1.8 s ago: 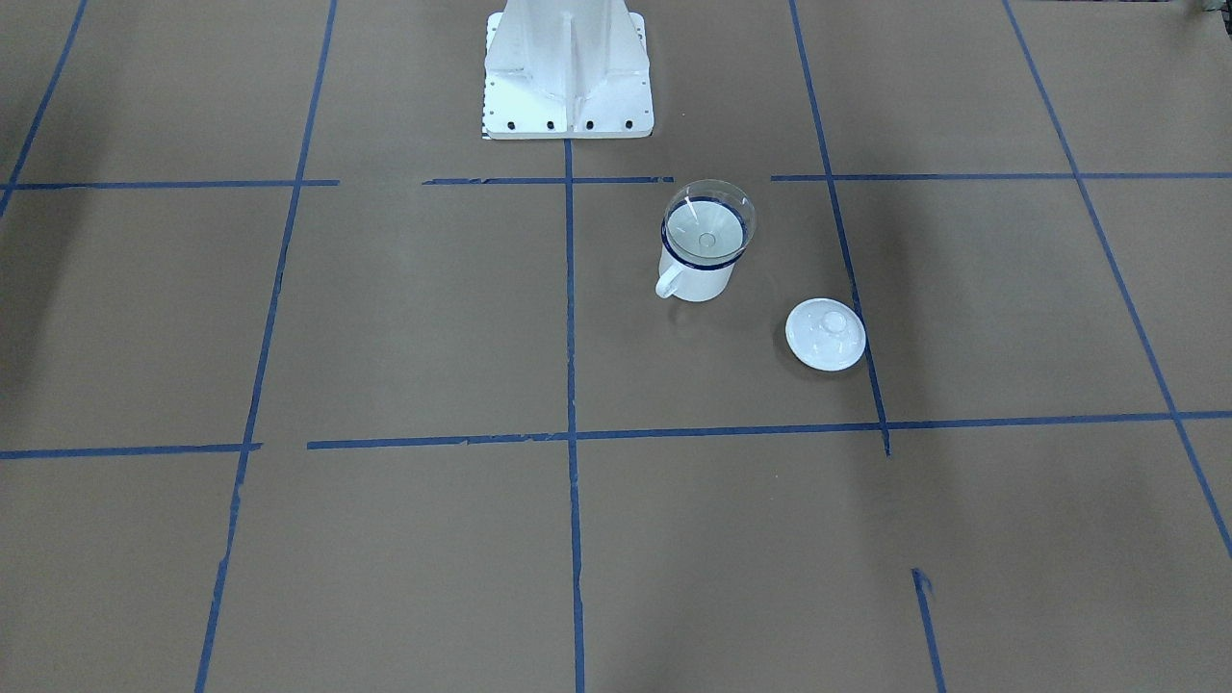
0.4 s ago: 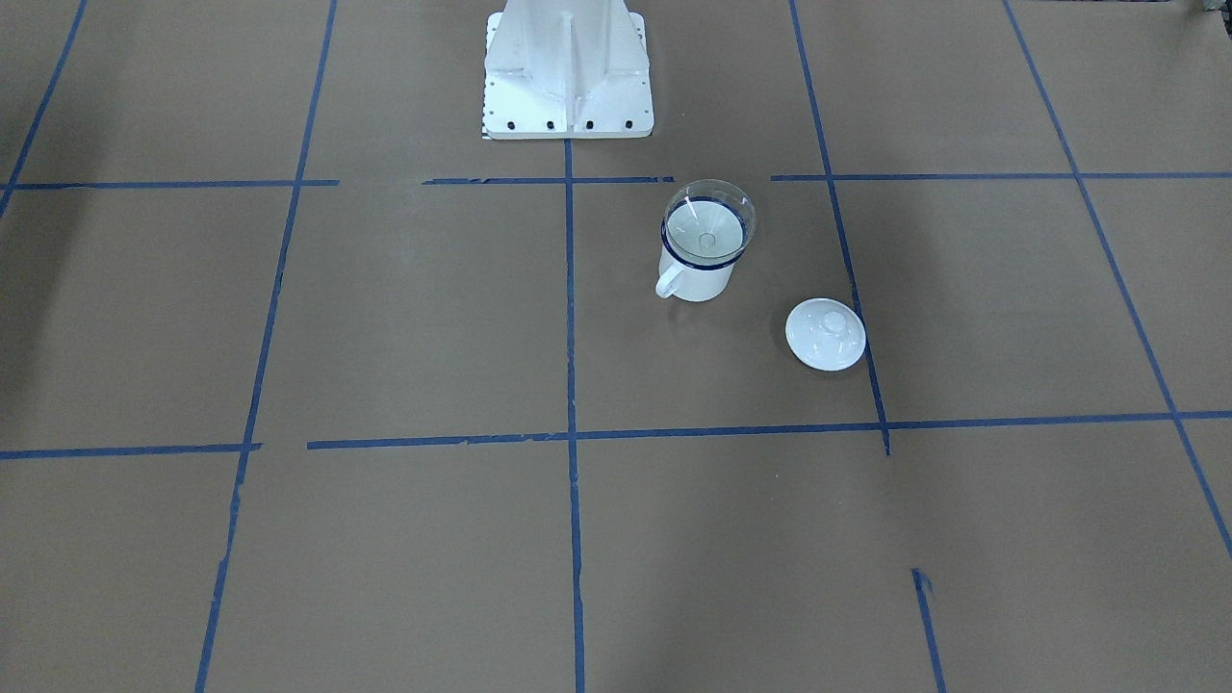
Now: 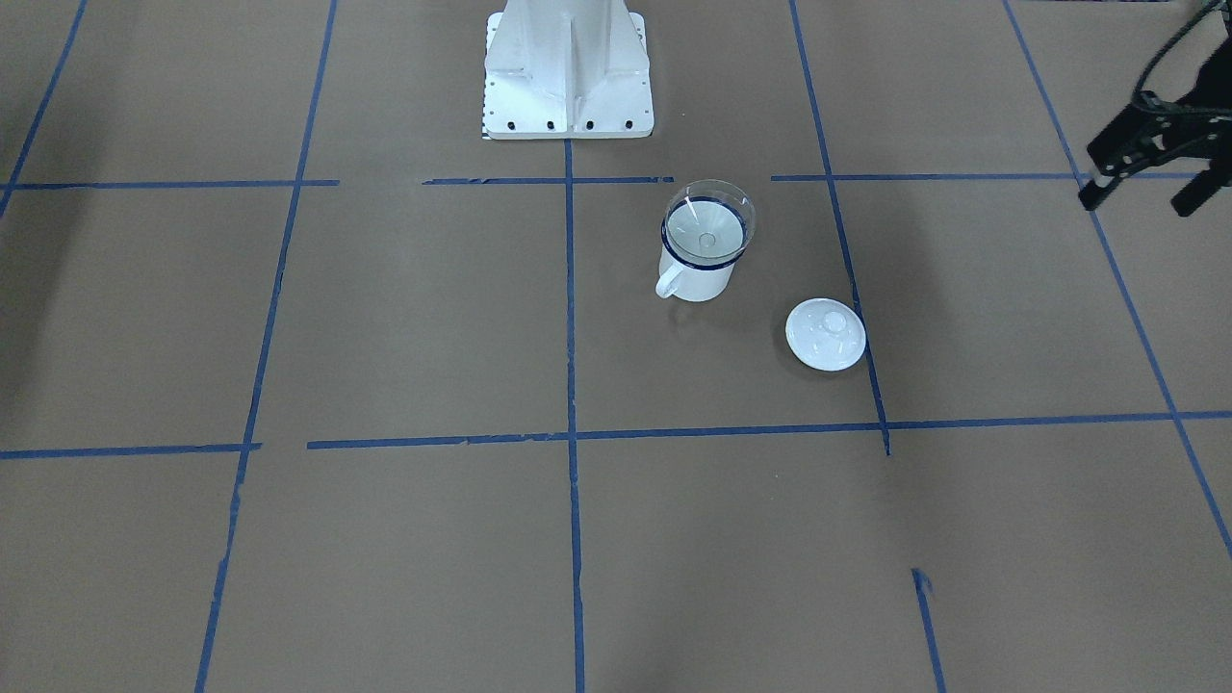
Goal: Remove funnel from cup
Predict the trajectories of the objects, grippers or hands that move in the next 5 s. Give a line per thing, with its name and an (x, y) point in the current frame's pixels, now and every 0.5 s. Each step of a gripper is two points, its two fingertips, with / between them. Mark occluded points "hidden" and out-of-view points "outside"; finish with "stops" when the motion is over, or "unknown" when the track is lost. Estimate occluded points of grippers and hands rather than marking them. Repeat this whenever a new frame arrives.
clear funnel: (708, 227) (708, 227) (708, 227) (708, 227) (711, 231) (716, 238) (771, 249) (826, 259) (862, 301) (853, 413) (845, 480)
robot's left gripper: (1180, 212)/(1094, 207) (940, 197)/(860, 193) (806, 199)/(730, 197) (736, 218)/(665, 218) (708, 241)/(643, 240) (682, 247)/(669, 247) (685, 223)/(682, 223) (770, 206)/(766, 206) (824, 315)/(820, 316) (839, 449)/(837, 451) (817, 495)/(815, 496)

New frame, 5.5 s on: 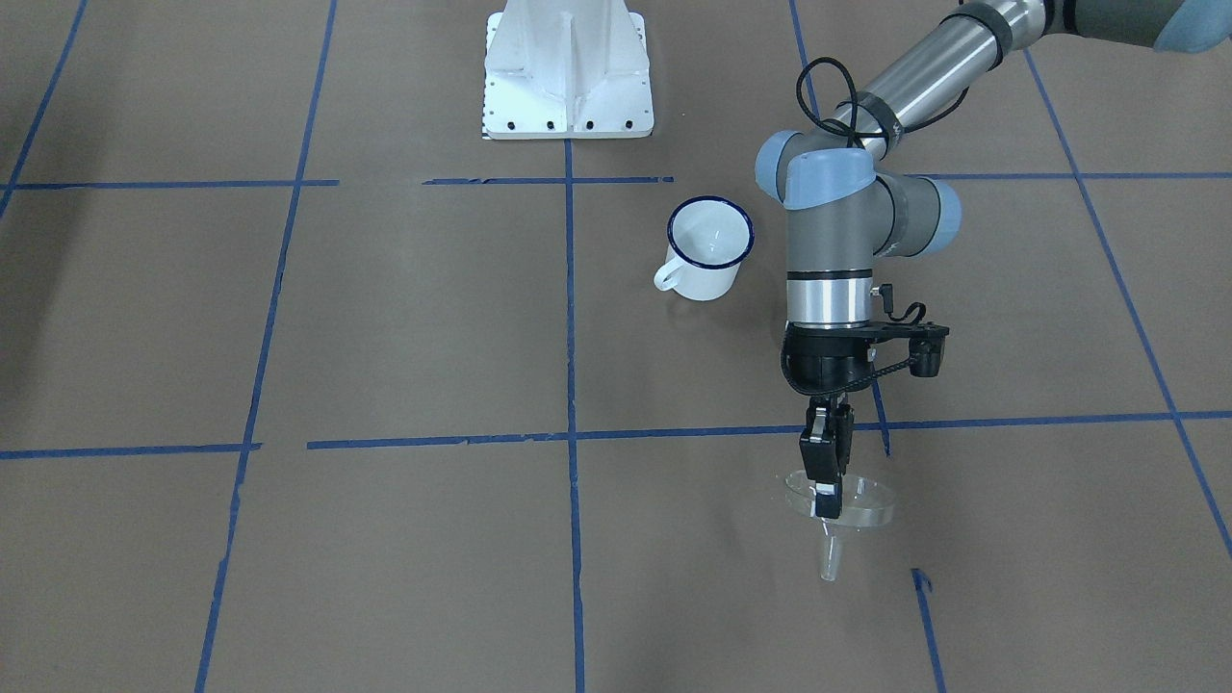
clear funnel: (837, 508) (825, 502) (815, 497) stops
robot's left gripper: (833, 517)/(832, 518) (835, 515)/(834, 516) (818, 500)/(812, 508) (816, 458)/(779, 481) (839, 370)/(777, 392) (868, 338)/(800, 349) (870, 333)/(806, 344) (858, 321)/(799, 329) (842, 322)/(804, 326) stops

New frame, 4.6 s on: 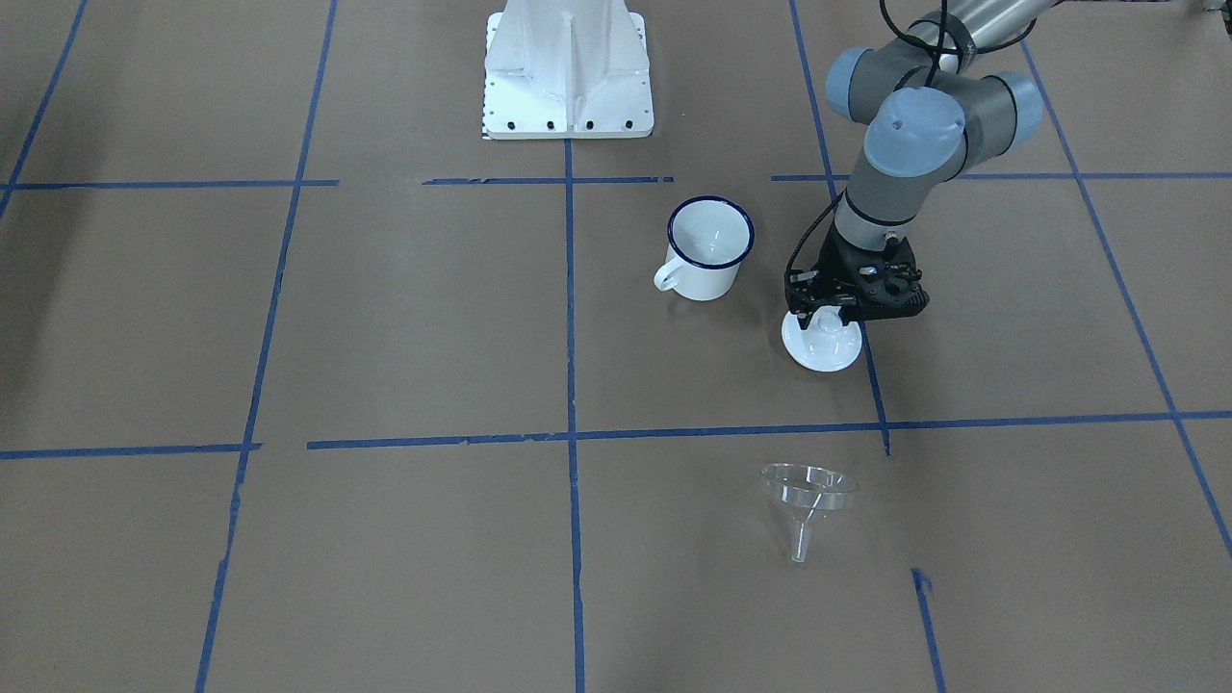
white round lid: (822, 337) (822, 337) (822, 337) (822, 337) (822, 335) (821, 331) (816, 315) (807, 278) (798, 241) (755, 217) (722, 215)
robot's left gripper: (840, 323)/(803, 327) (848, 328)/(810, 333) (850, 331)/(816, 336) (849, 332)/(816, 336) (849, 332)/(816, 336) (846, 333)/(819, 337) (844, 315)/(821, 318) (877, 287)/(851, 294) (846, 231)/(818, 239) (769, 207)/(744, 216) (735, 207)/(710, 216)

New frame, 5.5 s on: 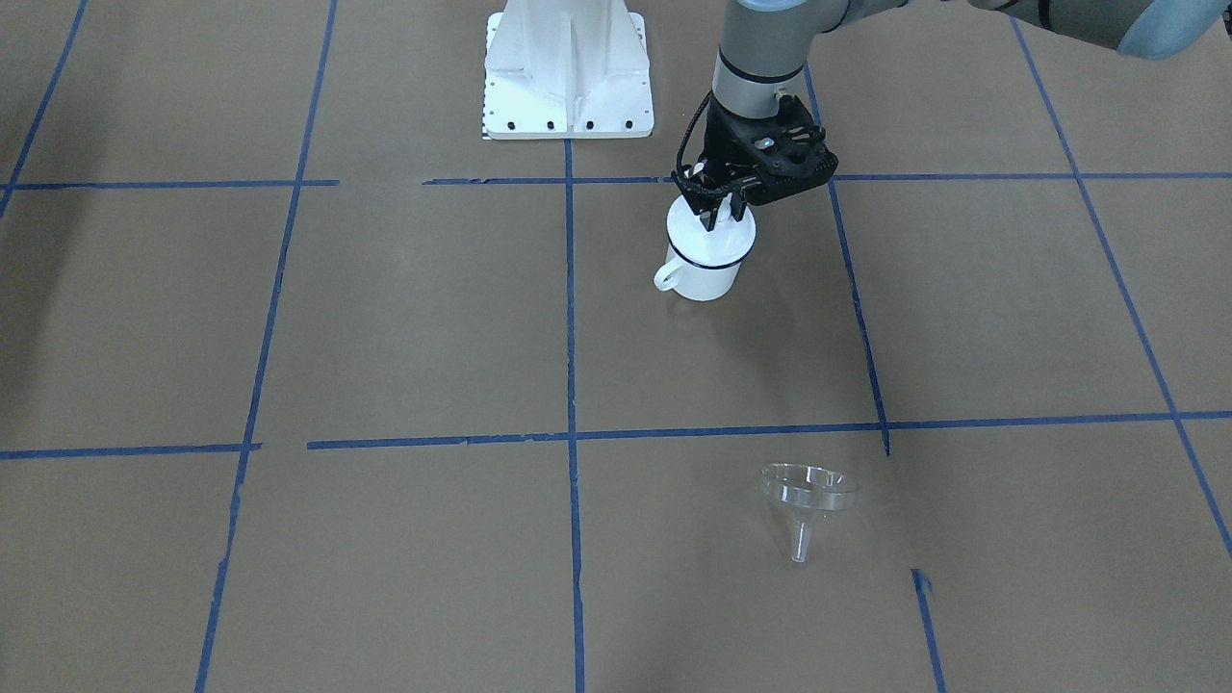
robot's left gripper: (732, 222)/(708, 230) (735, 227)/(711, 235) (737, 228)/(713, 237) (734, 228)/(711, 237) (732, 224)/(708, 233) (731, 222)/(708, 231) (731, 221)/(707, 230) (740, 218)/(699, 233) (751, 207)/(688, 230) (787, 218)/(718, 237) (914, 272)/(829, 279)

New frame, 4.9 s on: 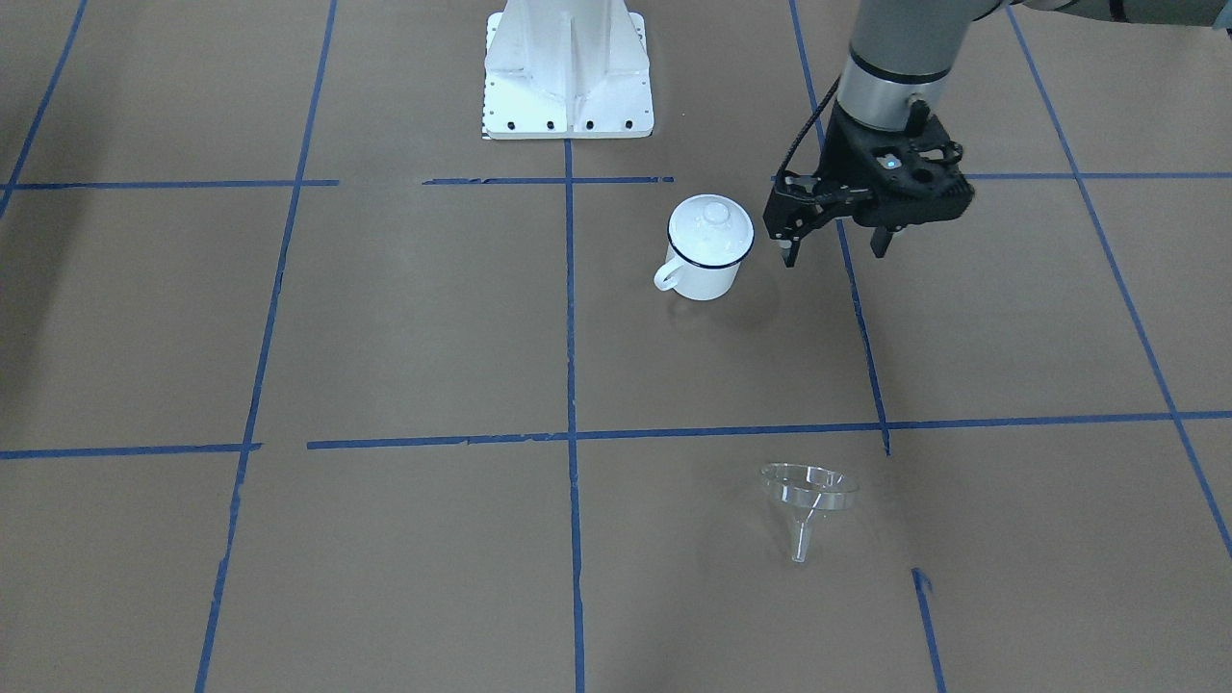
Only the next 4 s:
robot's left gripper: (871, 256)/(790, 265) (1059, 325)/(967, 326) outside/(1191, 342) outside outside outside stops

